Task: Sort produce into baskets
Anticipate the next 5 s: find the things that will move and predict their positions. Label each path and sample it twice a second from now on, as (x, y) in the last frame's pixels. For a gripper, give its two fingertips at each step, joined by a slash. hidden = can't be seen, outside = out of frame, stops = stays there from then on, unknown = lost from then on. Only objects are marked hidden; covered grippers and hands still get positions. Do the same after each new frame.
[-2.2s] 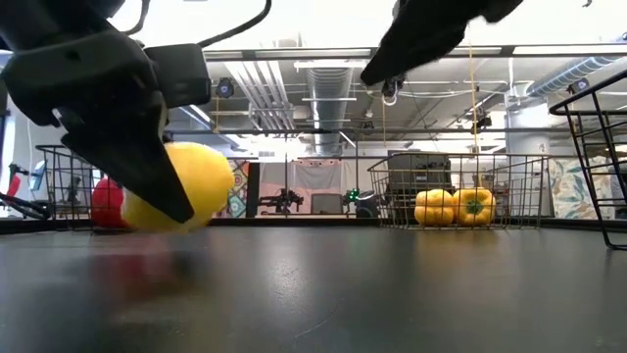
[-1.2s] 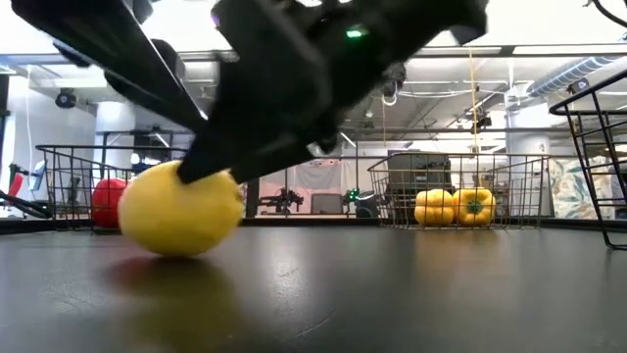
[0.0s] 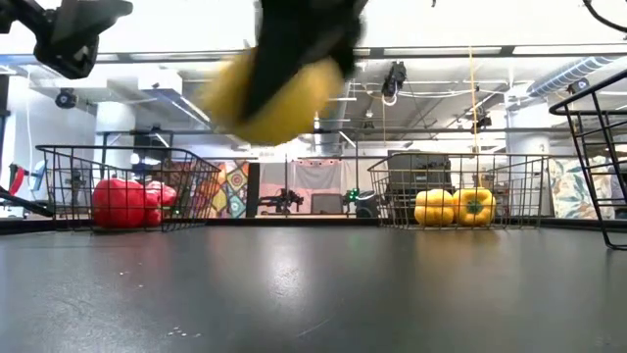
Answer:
yellow lemon: (271, 96) (471, 2) hidden hidden hidden hidden hidden hidden hidden hidden hidden
left gripper: (108, 0)/(132, 8) (104, 0)/(129, 12) (106, 0)/(132, 17) (109, 0)/(136, 25) (111, 0)/(137, 29) (112, 0)/(139, 32) stops

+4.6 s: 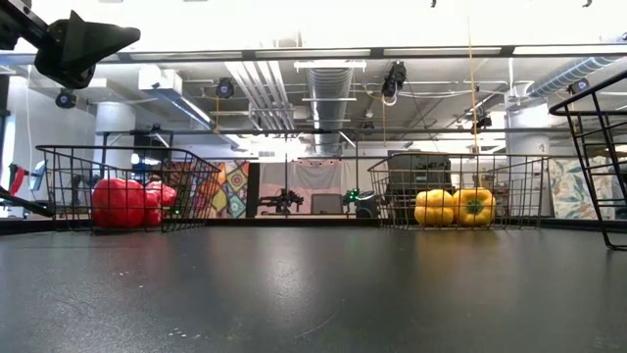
left gripper: (114, 0)/(140, 34) (114, 0)/(140, 35) (114, 0)/(140, 35) (114, 0)/(140, 35) (158, 3)/(176, 42) (219, 9)/(225, 51) (225, 23)/(227, 55) (206, 28)/(215, 56) (169, 29)/(190, 60) (157, 45)/(180, 76) (145, 61)/(170, 92)
right gripper: outside outside outside outside outside (407, 31)/(408, 46) (448, 39)/(451, 47) (484, 47)/(486, 52) (502, 52)/(504, 57) (507, 51)/(508, 56) (512, 50)/(513, 55)

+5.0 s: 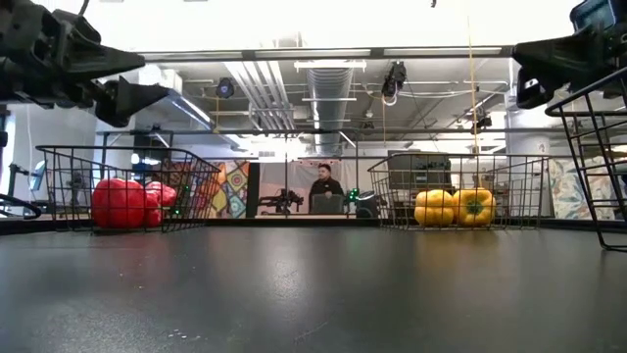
right gripper: (512, 50)/(513, 55) (516, 49)/(517, 54) (501, 84)/(503, 88) (498, 91)/(500, 95) stops

